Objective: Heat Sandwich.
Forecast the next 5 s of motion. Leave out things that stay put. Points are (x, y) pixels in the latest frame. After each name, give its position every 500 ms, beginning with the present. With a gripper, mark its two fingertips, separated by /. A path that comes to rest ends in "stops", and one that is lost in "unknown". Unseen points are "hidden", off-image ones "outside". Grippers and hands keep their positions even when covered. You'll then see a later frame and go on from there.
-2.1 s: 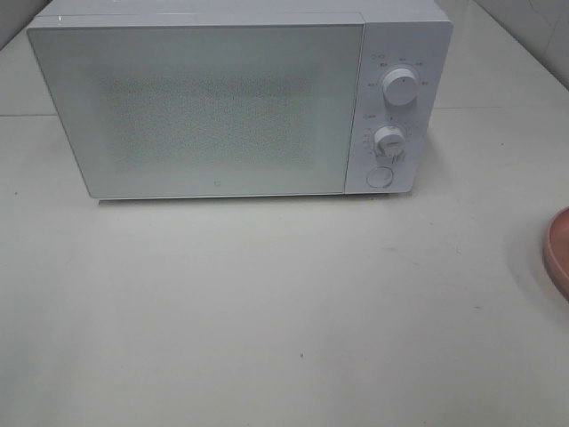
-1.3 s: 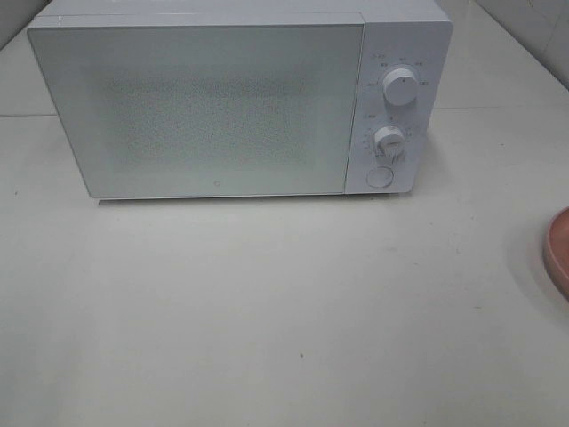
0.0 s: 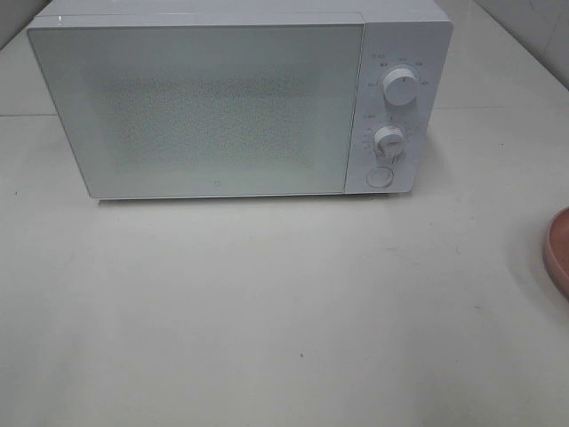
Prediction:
black robot gripper: outside outside (543, 113)/(545, 84) (510, 146)/(512, 100) (455, 200)/(466, 152) (413, 237)/(428, 192) (402, 241)/(418, 202) (416, 224)/(428, 199) (434, 219)/(441, 204) (434, 213)/(439, 205) (409, 207)/(414, 200)

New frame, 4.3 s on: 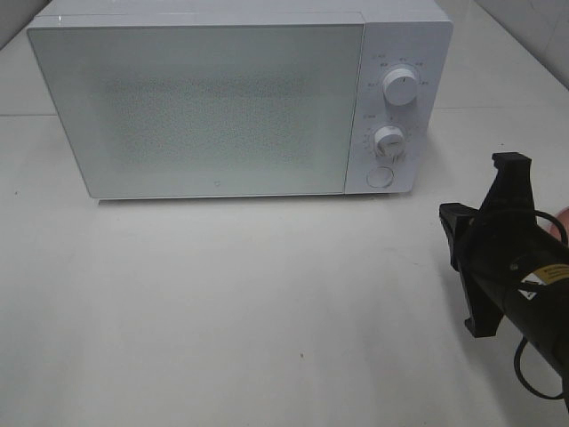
white microwave door: (206, 112) (206, 112) (206, 112) (206, 112) (206, 112) (206, 112) (200, 123) (167, 174) (129, 201) (126, 203) (124, 205)
black robot gripper: (445, 215)/(449, 207) (419, 209)/(424, 202) (394, 204)/(399, 197) (378, 195)/(383, 189) (376, 181)/(381, 177) (376, 180)/(381, 176) (375, 177)/(380, 173) (375, 177)/(380, 173) (376, 177)/(381, 173) (378, 175)/(383, 170) (381, 192)/(386, 186)

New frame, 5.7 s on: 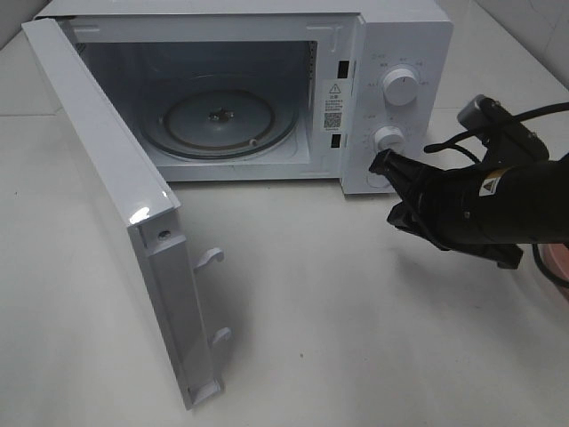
black robot gripper: (392, 219)/(375, 164) (388, 262)/(418, 269) (449, 251)/(471, 272) (509, 229)/(520, 267) (544, 222)/(550, 265) (553, 229)/(555, 270) (553, 240)/(548, 278) (555, 249)/(546, 284) (563, 249)/(562, 282) (567, 251)/(567, 278) (567, 249)/(567, 267)

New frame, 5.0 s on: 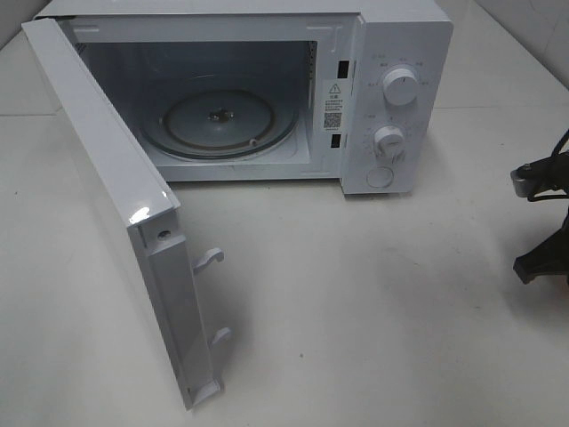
pink plate with sandwich: hidden hidden hidden (557, 229) (499, 229) (437, 235) (402, 233) (372, 220) (353, 212) (340, 203) (323, 190)
black robot gripper: (567, 249)/(567, 267) (567, 247)/(567, 265) (556, 239)/(554, 256) (533, 232)/(532, 248) (499, 220)/(496, 239) (468, 189)/(462, 218) (435, 189)/(433, 217) (408, 178)/(411, 205) (395, 166)/(400, 191) (385, 153)/(390, 177) (368, 139)/(374, 162)

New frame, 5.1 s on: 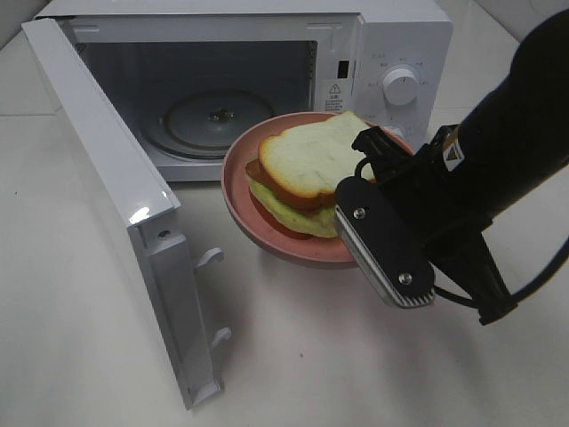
pink plate with sandwich: (321, 189) (285, 169) (257, 157) (230, 147) (218, 137) (217, 127) (217, 122) (216, 122) (219, 123) (225, 125) (225, 125)
black robot gripper: (366, 137)/(372, 160) (328, 114)/(332, 136) (297, 101)/(301, 123) (268, 92)/(272, 114) (250, 85)/(254, 106) (239, 84)/(243, 104) (233, 87)/(236, 106) (230, 93)/(233, 111) (229, 97)/(232, 115) (233, 99)/(235, 119) (234, 93)/(236, 130)

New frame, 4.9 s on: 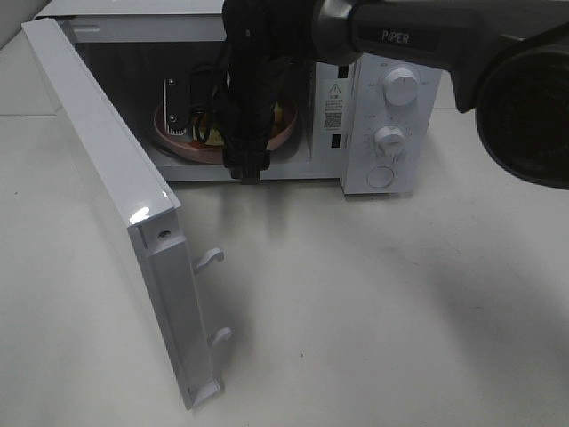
black robot gripper: (233, 93)/(235, 129) (244, 100)/(246, 138) (266, 118)/(268, 160) (288, 136)/(289, 182) (319, 172)/(313, 204) (364, 236)/(341, 225) (411, 270)/(380, 246) (439, 286)/(405, 258) outside outside outside

